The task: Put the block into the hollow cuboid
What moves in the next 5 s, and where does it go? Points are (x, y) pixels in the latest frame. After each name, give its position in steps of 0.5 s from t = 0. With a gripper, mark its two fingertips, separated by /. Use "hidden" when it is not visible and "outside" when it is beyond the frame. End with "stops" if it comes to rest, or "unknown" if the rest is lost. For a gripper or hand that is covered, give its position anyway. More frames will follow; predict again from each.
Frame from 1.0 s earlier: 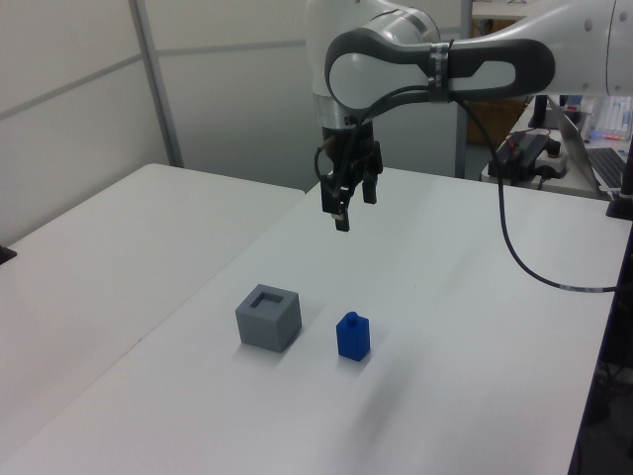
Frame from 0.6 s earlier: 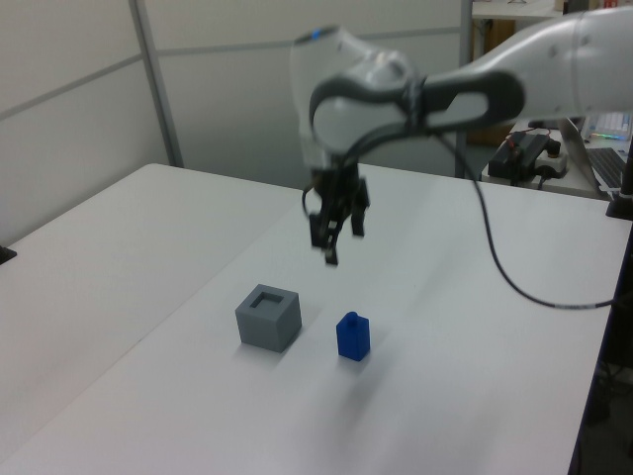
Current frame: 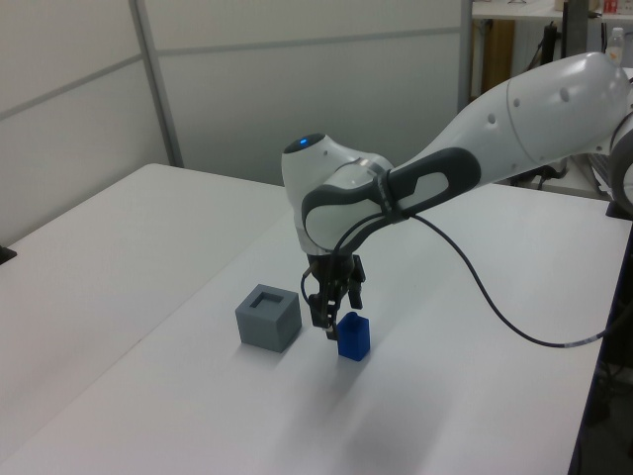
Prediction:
blue block with knob: (353, 336) (352, 339) (331, 304) (298, 259) (277, 273) (268, 284) (267, 288) (276, 296) stops
gripper: (357, 310)/(335, 339) (362, 326)/(347, 346) (341, 293)/(330, 308) (310, 249)/(297, 263) (285, 262)/(272, 276) (279, 275)/(267, 290) (277, 275)/(265, 290) (280, 262)/(258, 288) (284, 268)/(264, 293) (299, 287)/(282, 305) (299, 291)/(286, 306)

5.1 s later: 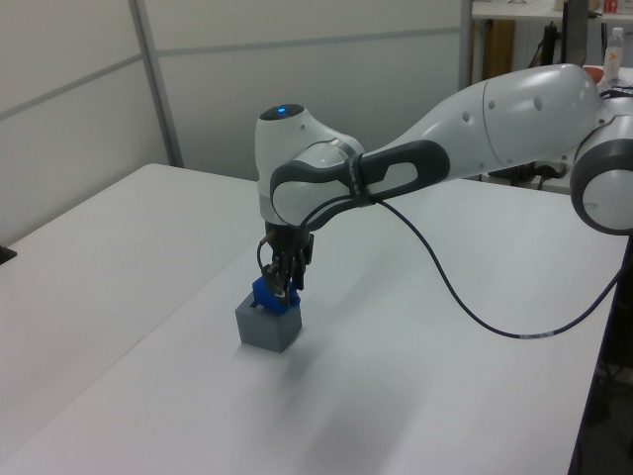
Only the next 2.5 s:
blue block with knob: (275, 294) (278, 278) (277, 286) (281, 298) (301, 327) (310, 342)
gripper: (298, 289)/(285, 304) (301, 274)/(288, 287) (297, 281)/(284, 295) (301, 299)/(289, 314) (324, 311)/(313, 327) (333, 337)/(325, 356)

